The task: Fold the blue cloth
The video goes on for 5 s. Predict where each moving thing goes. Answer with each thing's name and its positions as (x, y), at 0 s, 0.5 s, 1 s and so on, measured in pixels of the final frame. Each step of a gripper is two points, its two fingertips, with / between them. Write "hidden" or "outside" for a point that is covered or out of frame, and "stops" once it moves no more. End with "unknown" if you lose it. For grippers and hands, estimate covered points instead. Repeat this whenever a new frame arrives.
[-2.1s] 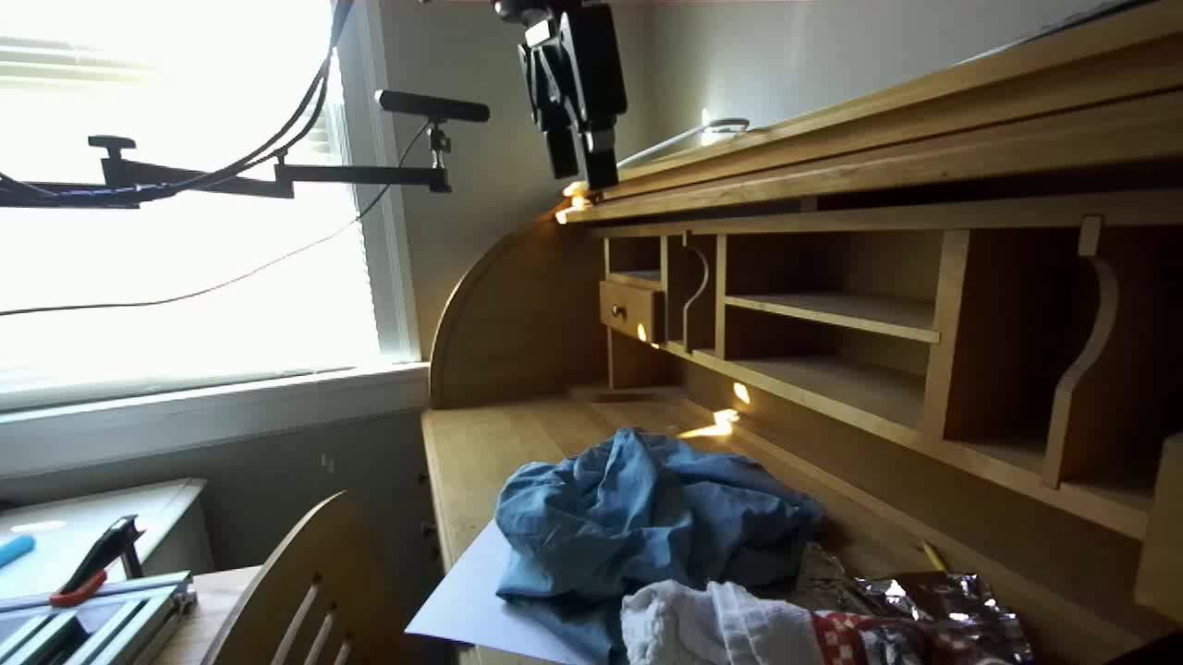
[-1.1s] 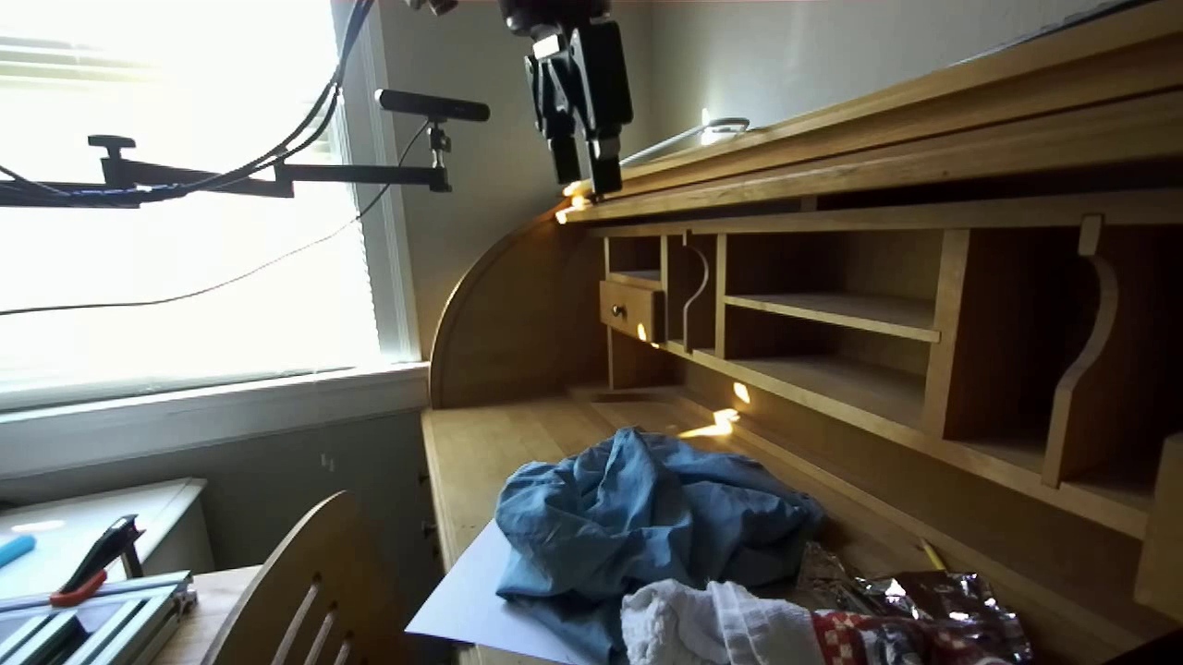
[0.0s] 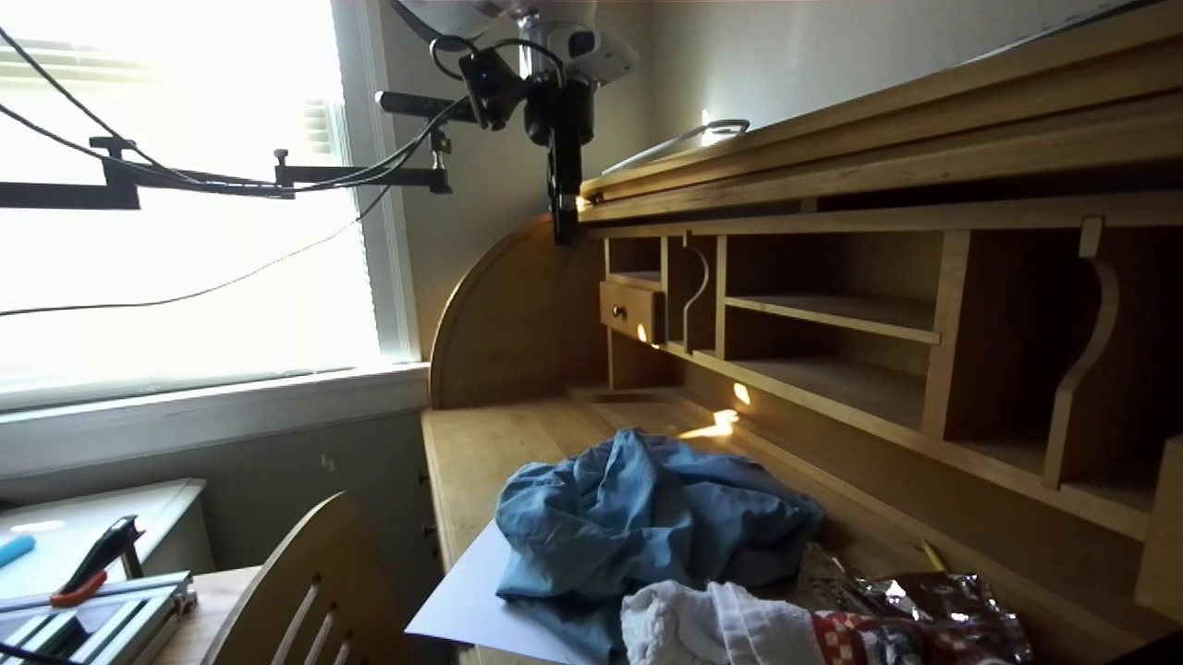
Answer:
gripper: (571, 233)/(568, 245) (609, 278)/(603, 287) (608, 295)/(597, 300) (609, 326)/(596, 330) (597, 356)/(586, 359) (581, 408)/(575, 407) (592, 429)/(592, 426) (612, 423)/(611, 419) (621, 431)/(618, 426) (626, 435)/(622, 429) (628, 453)/(625, 449)

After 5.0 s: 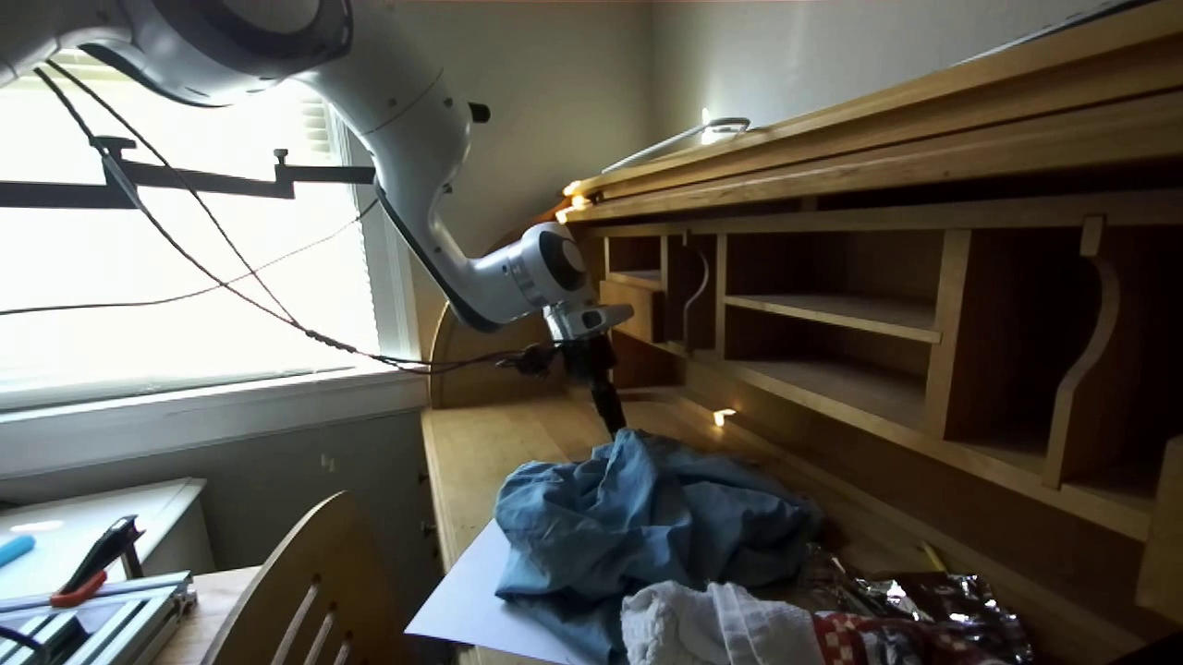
blue cloth: (643, 528) (643, 528) (618, 530) (592, 532) (567, 528) (527, 535) (527, 558) (512, 588) (515, 590) (520, 590) (549, 584)
white paper sheet: (527, 597) (527, 597) (511, 604) (494, 612) (475, 625) (447, 647) (446, 652) hidden hidden hidden (462, 658)
white and red towel: (776, 634) (776, 634) (776, 634) (776, 634) (776, 634) (776, 634) (777, 634) (782, 639) (784, 640) (787, 640) (809, 633)
gripper: (628, 453)/(625, 449) (629, 452)/(629, 452) (591, 443)/(591, 443) (548, 430)/(548, 430) (525, 419)/(526, 419) (492, 427)/(493, 427) (509, 529)/(510, 529) (509, 608)/(510, 608) (543, 629)/(544, 629) (565, 640)/(566, 640) (596, 627)/(598, 627)

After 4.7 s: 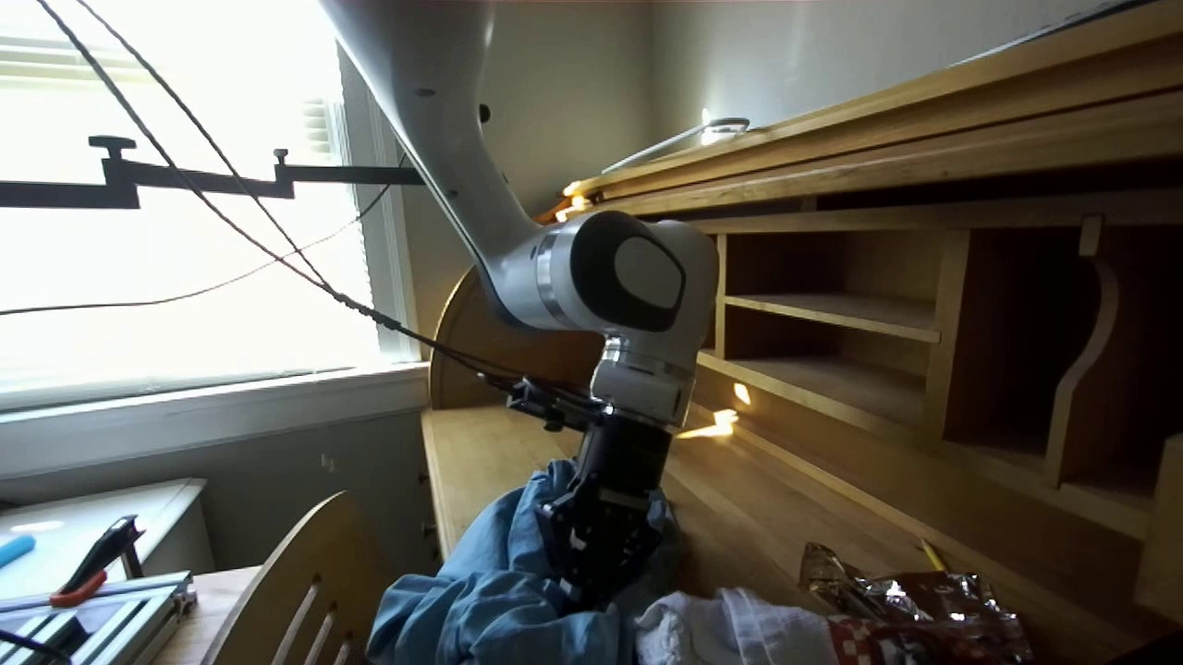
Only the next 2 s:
blue cloth: (527, 587) (568, 581) (610, 563) (614, 556) (617, 549)
white paper sheet: hidden (466, 656) (525, 632) stops
white and red towel: (791, 637) (824, 629) (848, 615) stops
gripper: (573, 634)/(574, 634) (622, 619)/(623, 619) (645, 584)/(663, 582) (571, 526)/(632, 525) (510, 447)/(596, 452)

